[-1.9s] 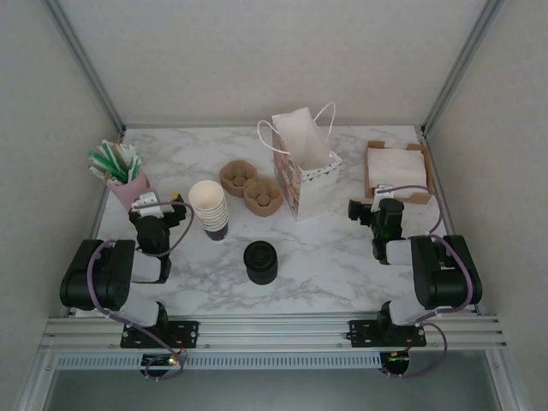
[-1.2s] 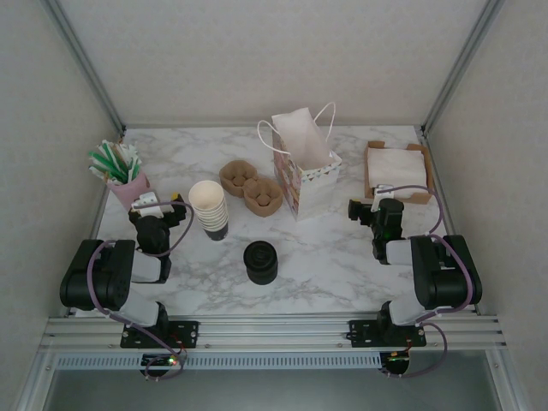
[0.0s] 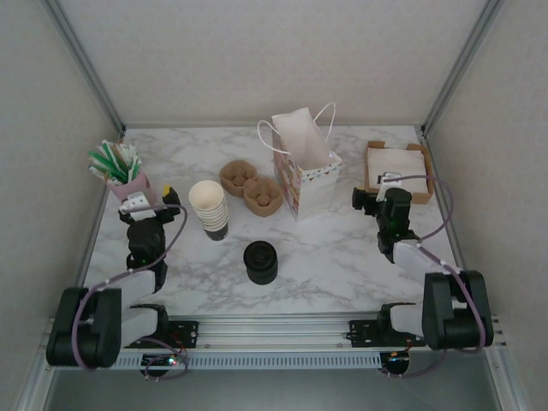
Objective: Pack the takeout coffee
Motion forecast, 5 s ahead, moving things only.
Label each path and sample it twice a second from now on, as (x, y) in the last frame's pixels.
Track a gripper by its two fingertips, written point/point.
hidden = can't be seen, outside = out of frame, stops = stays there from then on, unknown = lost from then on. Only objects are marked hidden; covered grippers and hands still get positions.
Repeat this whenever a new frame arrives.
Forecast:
robot's left gripper: (133, 197)/(164, 186) (120, 205)/(144, 186) (139, 214)/(155, 196) (146, 219)/(159, 200) (160, 218)/(177, 198) (156, 209)/(174, 196) (167, 205)/(182, 198) (176, 200)/(189, 196) (180, 198)/(192, 195) (184, 196)/(192, 195) (188, 195)/(189, 195)
robot's right gripper: (361, 188)/(391, 191) (374, 179)/(406, 185) (375, 202)/(404, 215) (372, 214)/(400, 230) (354, 210)/(377, 222) (311, 223)/(333, 227) (281, 226)/(304, 223) (276, 227)/(303, 223) (276, 223)/(308, 220) (274, 223)/(303, 219) (271, 223)/(299, 219)

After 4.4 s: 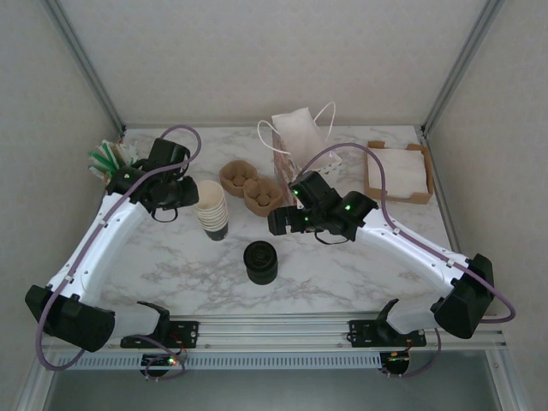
black paper cup: (209, 204) (207, 203) (206, 203) (204, 202) (198, 202) (194, 204) (192, 205) (193, 205) (195, 205) (196, 205) (198, 202)
stack of paper cups: (211, 213) (208, 213) (206, 213) (204, 213) (198, 214) (195, 215) (194, 215) (194, 215) (197, 217) (200, 218) (202, 218)
robot's left gripper: (184, 196)/(192, 194) (188, 195)/(189, 195) (188, 194)/(189, 194) (188, 194)/(188, 194) (180, 195)/(180, 195) (172, 197)/(177, 195) (169, 200)/(172, 199) (173, 199)/(173, 199) stops
robot's right gripper: (275, 223)/(305, 219) (272, 223)/(299, 219) (269, 223)/(297, 220) (261, 217)/(287, 214) (241, 207)/(264, 206) (229, 201)/(250, 201) (226, 201)/(247, 201) (217, 203)/(235, 205) (213, 199)/(229, 202) (210, 201)/(225, 205) (213, 203)/(228, 208)

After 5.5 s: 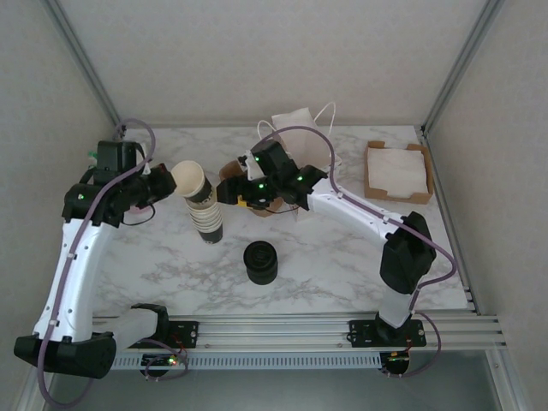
black paper cup: (193, 183) (193, 173) (243, 188) (291, 219) (309, 230) (319, 234) stops
robot's left gripper: (171, 181)/(171, 181) (168, 171)/(168, 171) (217, 183)/(217, 183) (280, 212)/(280, 212) (299, 225)/(299, 225) (303, 225)/(309, 226) (298, 216)/(324, 219) (255, 211)/(286, 211) (225, 232)/(252, 226) (222, 246)/(247, 237) (224, 265)/(238, 257)
robot's right gripper: (218, 199)/(236, 203) (229, 196)/(254, 198) (298, 201)/(331, 203) (355, 223)/(390, 232) (356, 226)/(391, 236) (352, 228)/(386, 238) (349, 226)/(383, 235) (338, 226)/(371, 230) (317, 225)/(349, 225) (313, 219)/(346, 217) (286, 239)/(315, 229)

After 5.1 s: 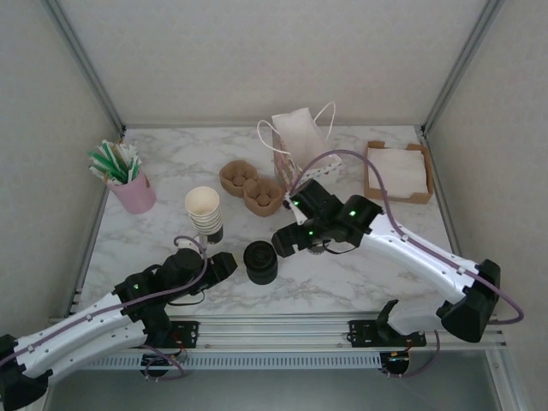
robot's left gripper: (223, 267)/(235, 259) (227, 274)/(234, 267) (229, 276)/(235, 269) (231, 275)/(236, 268) (232, 275)/(237, 269) (232, 274)/(237, 268) (233, 274)/(237, 268) (235, 273)/(239, 267) (236, 271)/(240, 265) stops
robot's right gripper: (280, 244)/(307, 232) (260, 257)/(284, 239) (251, 261)/(274, 241) (249, 261)/(272, 241) (249, 262)/(272, 243) (249, 262)/(271, 244) (249, 263)/(271, 245) (250, 263)/(269, 247) stops

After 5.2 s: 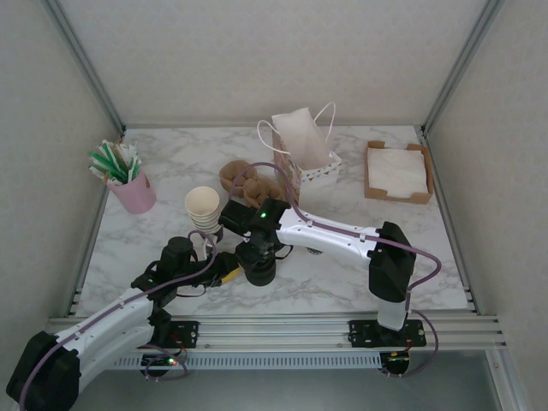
black cup lid: (259, 258) (259, 257) (259, 256) (259, 256) (259, 255) (274, 248) (294, 241) (309, 237) (320, 236) (324, 233) (321, 230)
robot's left gripper: (237, 269)/(242, 263) (237, 269)/(241, 263) (237, 269)/(241, 263) (236, 270)/(241, 264) (236, 269)/(241, 263) (235, 268)/(241, 260) (227, 249)/(240, 235) (246, 236)/(268, 227) (264, 221)/(288, 215) stops
robot's right gripper: (249, 262)/(267, 249) (249, 261)/(267, 250) (249, 261)/(267, 250) (249, 261)/(267, 250) (250, 261)/(268, 249) (251, 257)/(269, 246) (276, 242)/(296, 233) (317, 234)/(339, 229) (320, 235)/(341, 230) (315, 231)/(335, 226) (311, 229)/(331, 223)

